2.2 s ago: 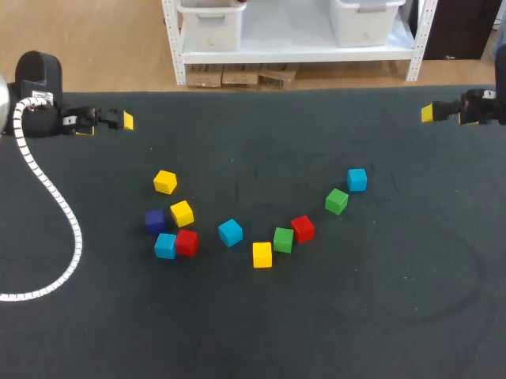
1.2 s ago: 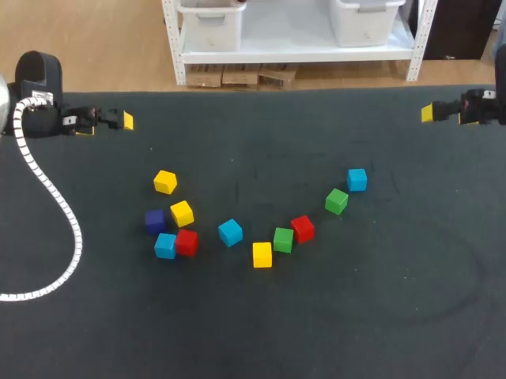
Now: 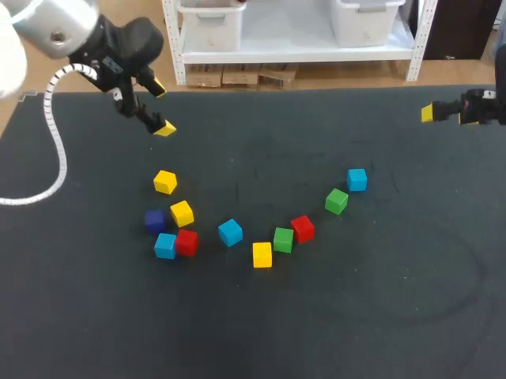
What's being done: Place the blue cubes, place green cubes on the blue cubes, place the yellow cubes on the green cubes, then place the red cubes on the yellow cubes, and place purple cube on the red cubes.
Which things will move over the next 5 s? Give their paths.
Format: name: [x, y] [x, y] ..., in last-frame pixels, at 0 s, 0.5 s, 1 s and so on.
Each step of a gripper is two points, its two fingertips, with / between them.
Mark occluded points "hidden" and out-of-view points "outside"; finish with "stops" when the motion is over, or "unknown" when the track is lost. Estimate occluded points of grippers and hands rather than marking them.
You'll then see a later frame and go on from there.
light blue cube: [230, 233] [230, 233] [230, 233] [230, 233] [230, 233] [230, 233] [230, 233] [230, 233] [230, 233] [232, 227] [241, 208]
robot's left gripper: [161, 95]/[169, 130] [166, 93]/[165, 129] [166, 92]/[165, 128] [176, 96]/[169, 135] [214, 131]/[190, 167] [235, 174]/[202, 208] [256, 203]/[219, 231] [253, 208]/[217, 236] [240, 221]/[220, 236] [236, 225]/[224, 234] [242, 195]/[234, 207]

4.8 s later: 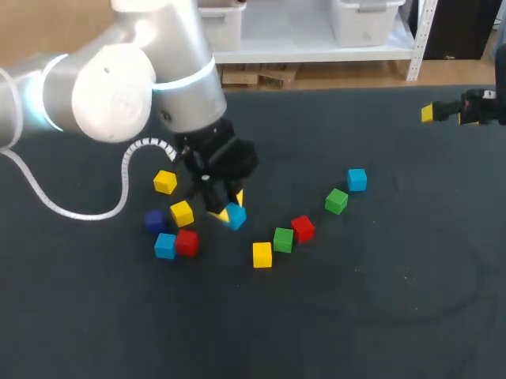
light blue cube: [234, 216] [251, 196] [259, 192] [266, 193] [262, 192] stops
robot's left gripper: [236, 209]/[226, 219] [250, 184]/[247, 196] [263, 189]/[265, 200] [265, 186]/[266, 197] [258, 184]/[260, 194] [258, 185]/[259, 195] [257, 185]/[258, 196] [257, 186]/[258, 196] [257, 175]/[260, 202] [239, 167]/[242, 197] [206, 189]/[208, 223]

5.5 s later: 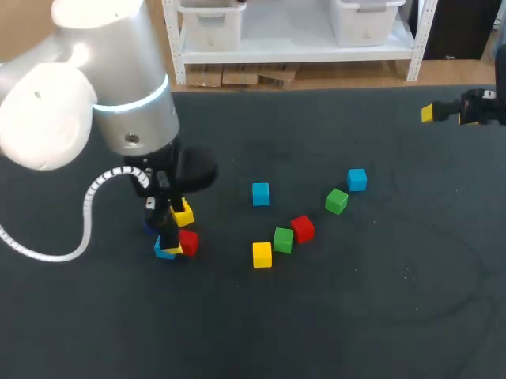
light blue cube: [165, 246] [165, 246] [165, 246] [166, 243] [172, 224] [195, 198] [227, 188] [237, 190] stops
robot's left gripper: [181, 211]/[177, 250] [171, 226]/[166, 257] [165, 231]/[159, 263] [163, 239]/[161, 252] [159, 218]/[158, 232] [192, 188]/[191, 201] [222, 181]/[221, 193] [232, 183]/[232, 195] [231, 186]/[231, 197] stops

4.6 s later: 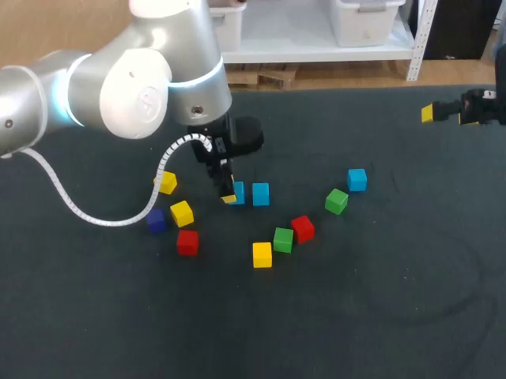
robot's left gripper: [230, 188]/[230, 199] [230, 189]/[231, 200] [230, 188]/[231, 199] [230, 189]/[231, 200] [229, 190]/[230, 201] [230, 190]/[230, 201] [230, 191]/[230, 202] [229, 188]/[230, 205] [224, 173]/[228, 203] [203, 163]/[206, 195] [186, 149]/[190, 181]

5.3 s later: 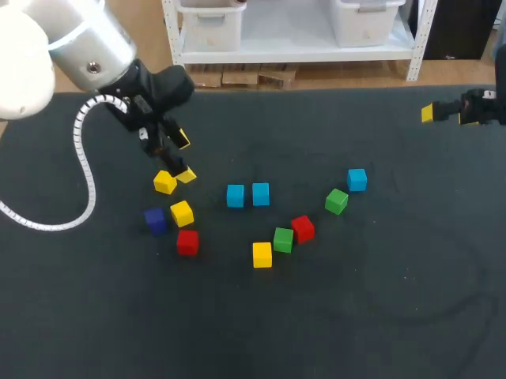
robot's right gripper: [426, 118]/[461, 121] [390, 119]/[424, 110] [349, 120]/[373, 93] [363, 117]/[368, 80] [379, 131]/[359, 94] [384, 127]/[351, 99] [384, 136]/[353, 115] [385, 153]/[366, 133] [383, 176]/[369, 152] [376, 189]/[363, 158] [371, 190]/[359, 156]

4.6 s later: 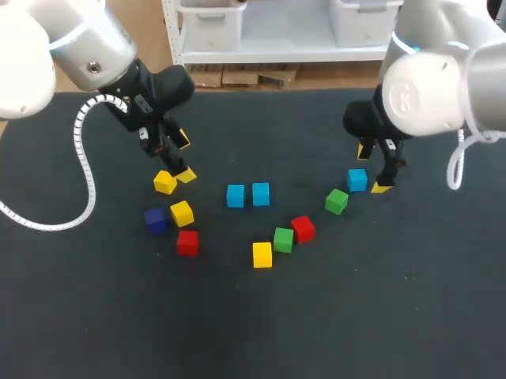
light blue cube: [357, 180] [357, 180] [357, 180] [354, 179] [344, 178] [323, 177] [302, 176] [288, 186] [286, 191] stops
robot's right gripper: [376, 190]/[363, 159] [370, 190]/[358, 155] [370, 192]/[358, 159] [363, 181]/[357, 166] [358, 182]/[354, 171] [340, 161]/[337, 150] [308, 174]/[304, 163] [293, 188]/[290, 177] [292, 192]/[290, 182] stops

